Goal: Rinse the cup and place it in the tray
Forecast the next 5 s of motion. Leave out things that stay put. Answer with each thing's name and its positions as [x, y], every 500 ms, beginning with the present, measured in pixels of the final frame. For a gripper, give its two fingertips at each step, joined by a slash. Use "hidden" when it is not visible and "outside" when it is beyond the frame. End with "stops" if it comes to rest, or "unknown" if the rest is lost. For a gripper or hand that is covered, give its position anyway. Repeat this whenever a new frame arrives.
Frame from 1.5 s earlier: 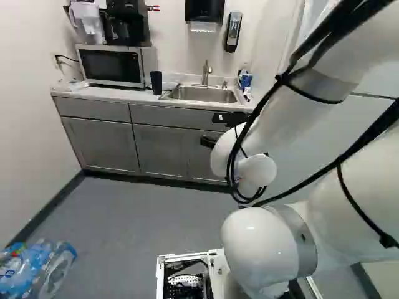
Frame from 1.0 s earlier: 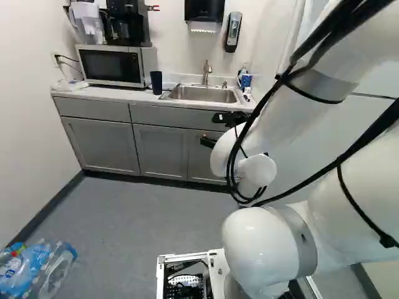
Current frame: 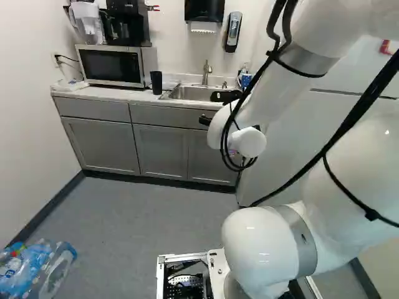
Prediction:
black two-finger gripper: [203, 116]/[240, 120] [201, 109]/[238, 113] [199, 102]/[236, 106] [199, 96]/[233, 100] [202, 91]/[228, 94] [196, 85]/[231, 89] [195, 80]/[230, 83] [194, 75]/[229, 78] [192, 69]/[227, 72] [191, 64]/[226, 67] [191, 59]/[226, 61]

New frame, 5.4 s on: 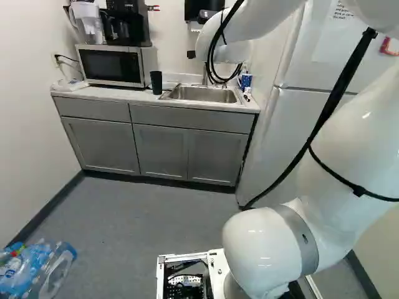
dark blue cup: [156, 83] [157, 83] [160, 83] [157, 85] [160, 88] [165, 90] [168, 93] [164, 96] stops
metal faucet handle: [206, 64] [207, 64] [210, 64] [211, 65] [218, 66] [229, 68] [237, 69] stops

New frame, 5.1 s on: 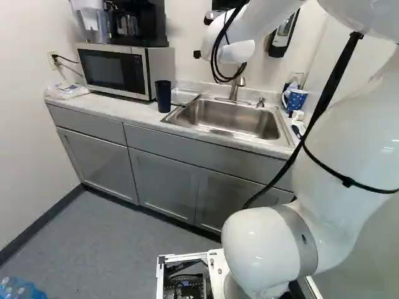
black two-finger gripper: [196, 55]/[231, 57] [204, 58]/[238, 60] [210, 63]/[242, 66] [212, 67]/[242, 69] [213, 68]/[242, 70] [213, 67]/[241, 69] [213, 65]/[241, 67] [213, 62]/[241, 64] [213, 61]/[241, 63] [211, 59]/[239, 61] [210, 56]/[241, 59]

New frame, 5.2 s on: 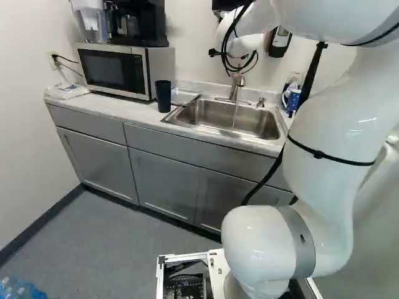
black two-finger gripper: [211, 55]/[242, 57] [216, 62]/[248, 64] [220, 77]/[250, 80] [221, 87]/[251, 90] [220, 90]/[249, 92] [213, 90]/[243, 92] [203, 91]/[234, 90] [193, 90]/[222, 90] [183, 91]/[213, 90] [172, 91]/[203, 90] [164, 93]/[196, 94]

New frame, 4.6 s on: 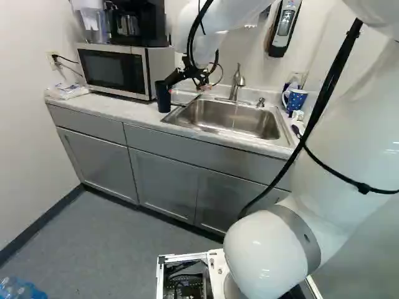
black two-finger gripper: [170, 92]/[201, 90] [163, 93]/[195, 95] [157, 93]/[190, 98] [155, 93]/[188, 98] [153, 93]/[186, 98] [152, 93]/[184, 98] [150, 93]/[182, 98] [149, 94]/[180, 99] [149, 96]/[179, 100] [154, 97]/[174, 99] [156, 95]/[172, 97]

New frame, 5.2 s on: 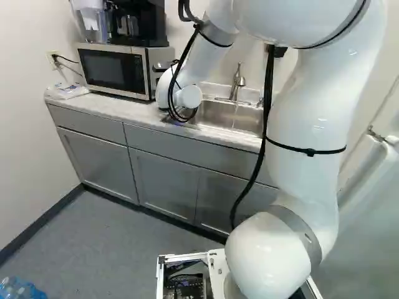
dark blue cup: [164, 95] [170, 89] [180, 85] [189, 84] [198, 84] [207, 88] [215, 94] [223, 101] [230, 107] stops
black two-finger gripper: [156, 94]/[172, 97] [162, 88]/[178, 90] [172, 83]/[188, 85] [181, 82]/[197, 84] [190, 81]/[206, 84] [199, 86]/[215, 88] [207, 92]/[223, 94] [216, 98]/[231, 101] [223, 104]/[239, 107] stops

